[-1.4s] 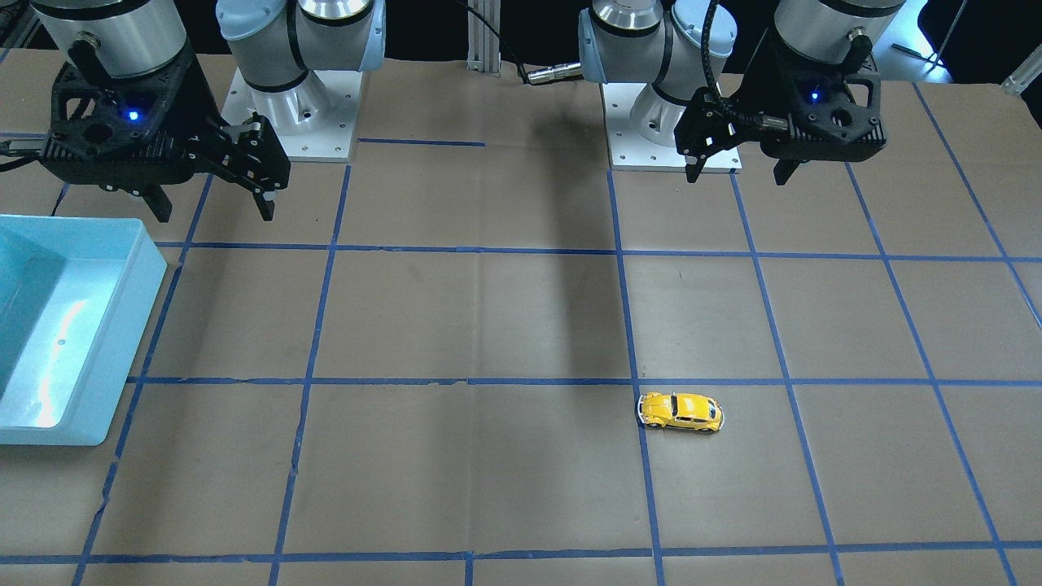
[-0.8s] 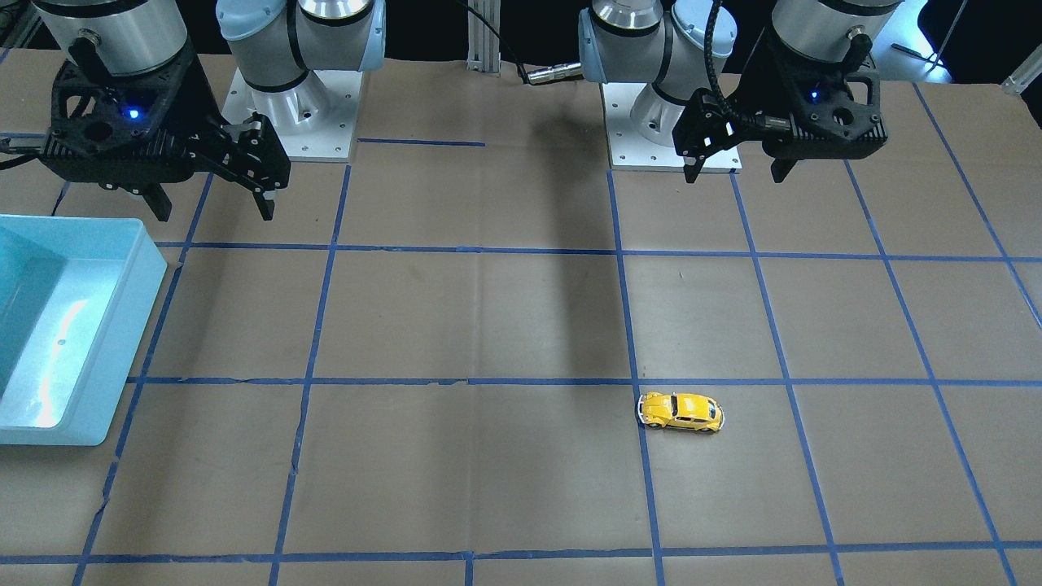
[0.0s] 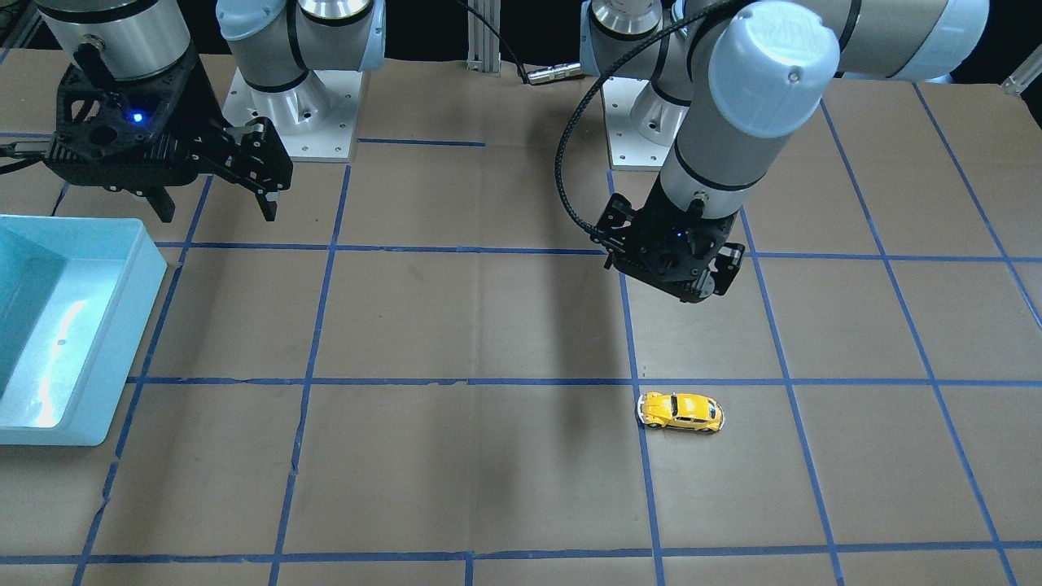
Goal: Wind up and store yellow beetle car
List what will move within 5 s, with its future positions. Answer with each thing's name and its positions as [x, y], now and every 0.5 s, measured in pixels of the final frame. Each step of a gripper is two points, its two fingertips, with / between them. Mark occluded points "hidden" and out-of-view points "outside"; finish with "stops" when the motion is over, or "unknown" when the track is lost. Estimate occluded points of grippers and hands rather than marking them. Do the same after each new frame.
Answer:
yellow beetle toy car: [681, 412] [681, 412] [681, 412] [681, 412] [681, 412] [680, 413] [671, 413] [654, 413] [660, 413] [666, 412] [678, 413]
robot's left gripper: [678, 298]/[611, 265] [655, 368]/[615, 317] [663, 419]/[654, 361] [687, 435]/[681, 379] [687, 437]/[678, 385] [681, 429]/[675, 393] [661, 429]/[656, 400] [650, 428]/[646, 399] [655, 428]/[652, 399] [662, 427]/[659, 398] [675, 427]/[672, 399]

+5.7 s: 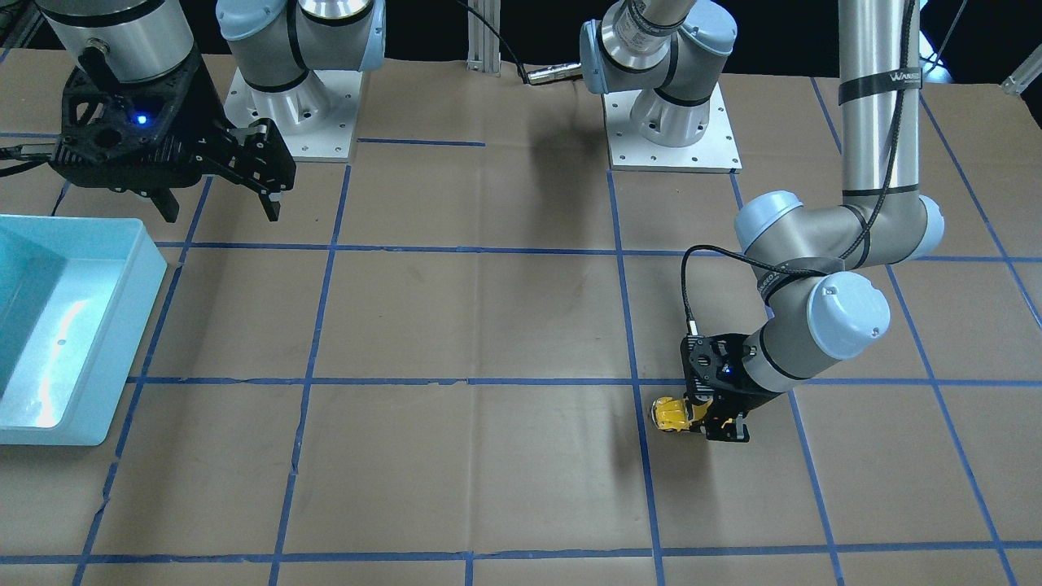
yellow beetle toy car: [694, 413] [703, 412] [712, 411] [722, 410] [731, 409] [740, 409] [746, 409] [752, 409] [757, 408] [726, 407] [662, 408]
robot's left gripper: [697, 427]/[693, 398] [704, 424]/[699, 396] [713, 424]/[708, 395] [718, 425]/[713, 397] [727, 425]/[721, 397] [740, 423]/[733, 396] [744, 423]/[738, 395] [752, 422]/[745, 395] [756, 421]/[749, 394] [762, 424]/[752, 389] [774, 431]/[756, 376]

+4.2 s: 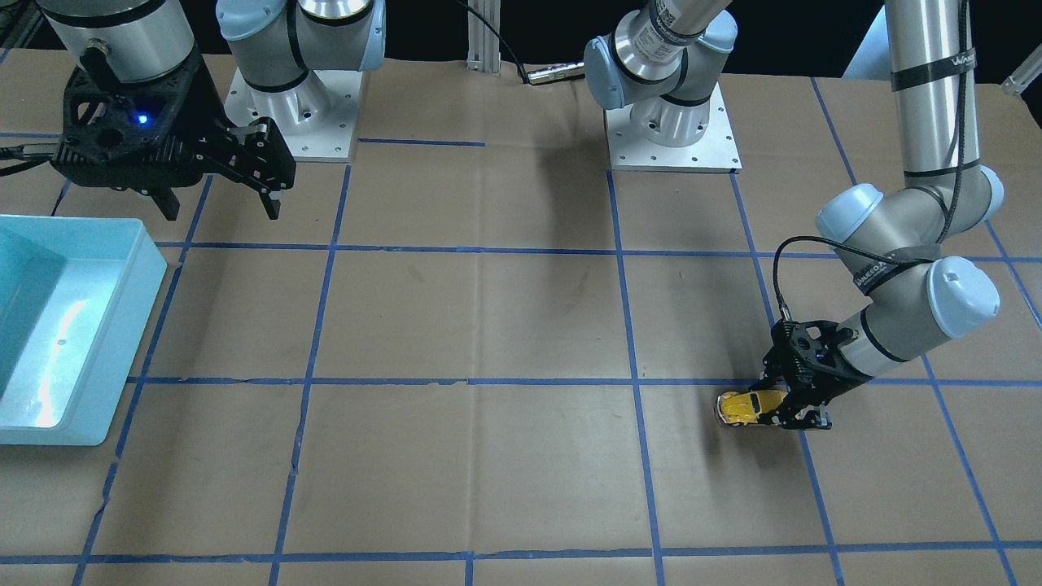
yellow beetle toy car: [759, 407] [695, 407] [632, 408] [569, 409] [428, 411] [313, 414] [209, 417] [156, 418] stops
robot's left gripper: [759, 421]/[751, 393] [769, 430]/[754, 380] [779, 422]/[756, 366] [770, 383]/[725, 330] [761, 332]/[699, 288] [779, 267]/[703, 242] [761, 223]/[684, 217] [760, 228]/[683, 223] [772, 216]/[694, 209] [778, 201]/[698, 194] [780, 200]/[700, 193]
robot's right gripper: [273, 212]/[181, 213] [273, 212]/[181, 213] [273, 212]/[182, 213] [274, 212]/[182, 213] [274, 212]/[182, 213] [274, 213]/[183, 214] [275, 213]/[183, 214] [275, 212]/[183, 214] [269, 207]/[179, 207] [266, 216]/[178, 216] [273, 249]/[194, 253]

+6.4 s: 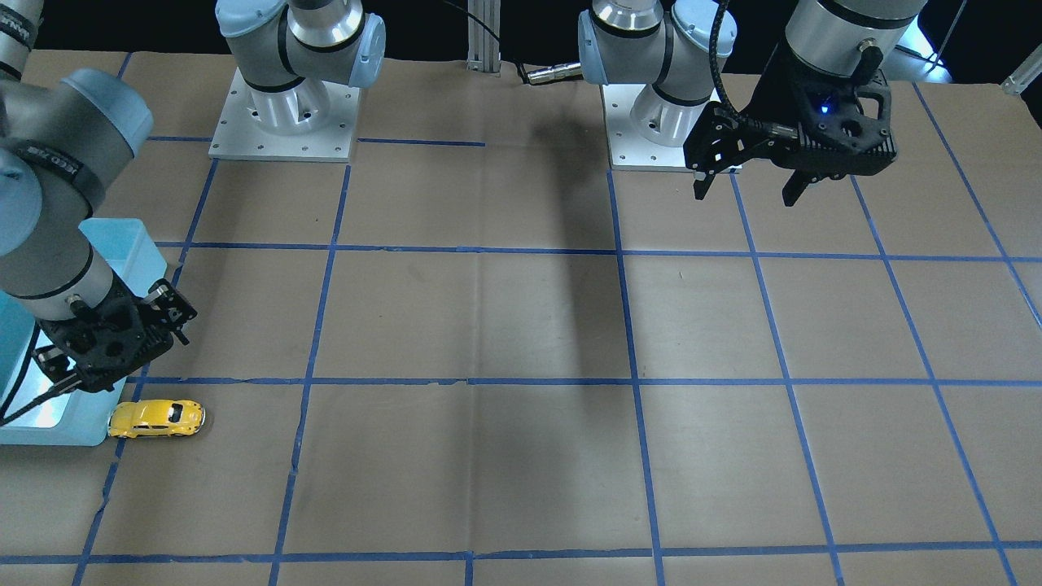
yellow beetle toy car: [156, 418] [156, 418] [156, 418] [156, 418] [156, 418] [147, 415] [126, 407] [97, 393] [37, 360] [18, 339] [36, 331]
robot's right gripper: [181, 349]/[116, 395] [173, 378]/[137, 438] [163, 377]/[142, 438] [163, 378]/[143, 438] [170, 391]/[153, 440] [167, 402]/[155, 433] [153, 409]/[137, 443] [110, 376]/[79, 408] [40, 345]/outside [41, 322]/[7, 320] [79, 322]/[48, 318]

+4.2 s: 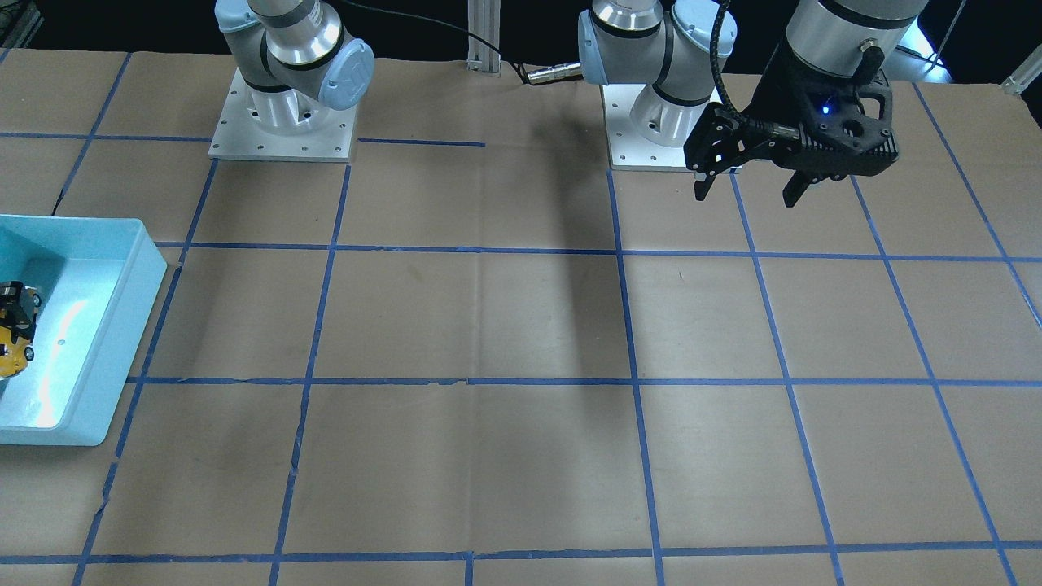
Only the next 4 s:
yellow beetle toy car: [8, 343] [26, 335] [45, 327] [63, 318] [71, 321] stops
robot's right gripper: [33, 334]/outside [60, 320]/[29, 316] [85, 323]/[54, 320] [84, 322]/[53, 319] [82, 316]/[38, 312] [33, 312]/outside [71, 269]/outside [231, 232]/[138, 238] [295, 223]/[210, 218]

